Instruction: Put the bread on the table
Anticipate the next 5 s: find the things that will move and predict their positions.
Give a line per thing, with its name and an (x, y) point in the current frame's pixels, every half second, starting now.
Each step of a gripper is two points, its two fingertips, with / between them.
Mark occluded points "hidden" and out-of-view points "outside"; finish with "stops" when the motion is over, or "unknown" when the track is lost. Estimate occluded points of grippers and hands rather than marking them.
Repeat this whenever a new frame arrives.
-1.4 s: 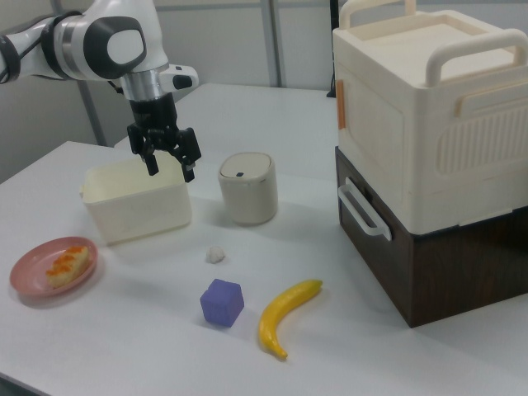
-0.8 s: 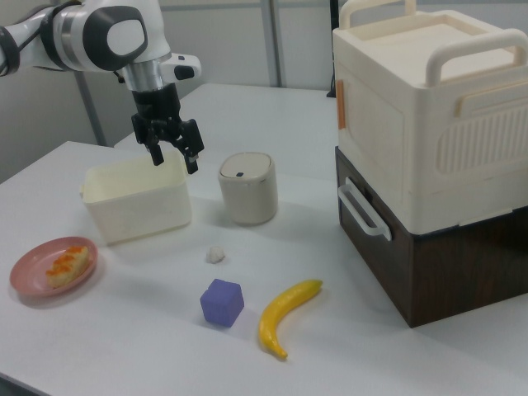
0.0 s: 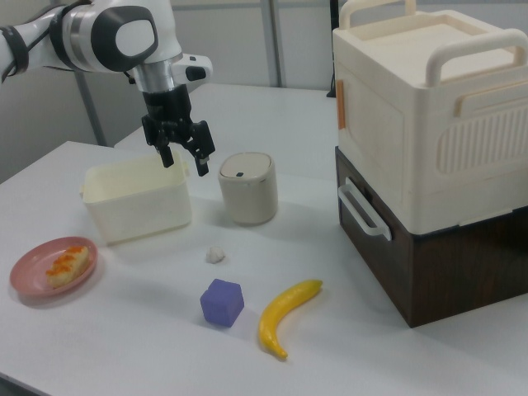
bread roll: (68, 266) (68, 266) (68, 266) (68, 266) (68, 266) (68, 266) (68, 266) (68, 266) (73, 255) (79, 243) (84, 231)
gripper: (204, 173)/(172, 166) (208, 174)/(175, 167) (209, 179)/(175, 173) (208, 181)/(174, 174) (205, 187)/(171, 180) (165, 203)/(130, 199) (102, 216)/(67, 216) (75, 253)/(42, 253) (81, 260)/(51, 261) (76, 261)/(57, 262) (89, 228)/(69, 228)

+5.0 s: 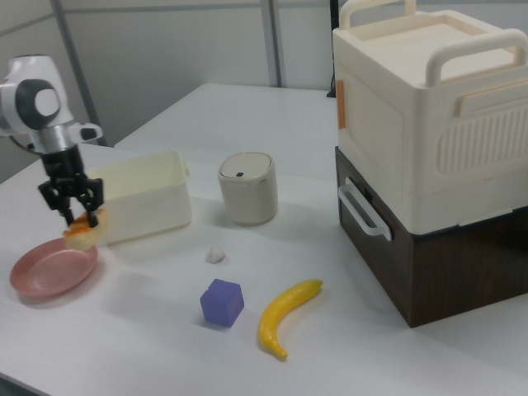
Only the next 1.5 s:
bread roll: (85, 229) (138, 260) (155, 271) (156, 274)
gripper: (94, 225)/(74, 226) (160, 240)/(136, 240) (177, 226)/(143, 225) (204, 172)/(171, 164)

